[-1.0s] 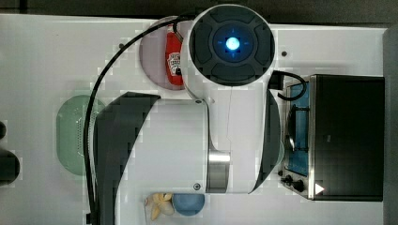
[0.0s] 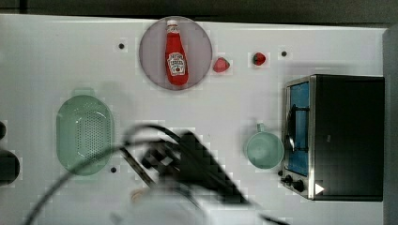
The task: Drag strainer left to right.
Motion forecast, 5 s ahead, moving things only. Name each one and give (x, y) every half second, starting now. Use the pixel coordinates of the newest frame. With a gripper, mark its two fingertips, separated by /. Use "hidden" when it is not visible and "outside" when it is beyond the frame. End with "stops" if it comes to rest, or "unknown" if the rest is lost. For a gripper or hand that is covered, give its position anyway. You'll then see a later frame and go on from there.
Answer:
green oval strainer: (85, 135) (85, 135) (85, 135) (85, 135) (85, 135) (88, 135) (103, 133) (117, 134) (140, 134) (174, 132) (203, 133)
gripper: (201, 194)/(168, 153) (106, 156)/(85, 126) (76, 161)/(67, 131) (84, 150)/(82, 123) (106, 154)/(105, 130) (108, 145)/(107, 120) (123, 146)/(123, 121) (137, 147)/(139, 122) (160, 145)/(162, 120) (198, 142)/(201, 117) (223, 145)/(225, 120)

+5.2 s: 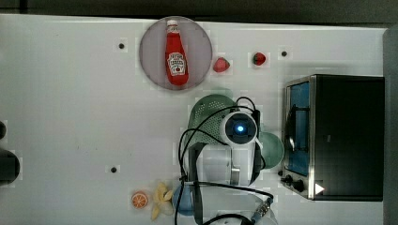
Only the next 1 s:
gripper: (230, 144)/(233, 120) (232, 146)/(233, 121) (223, 155)/(217, 129)

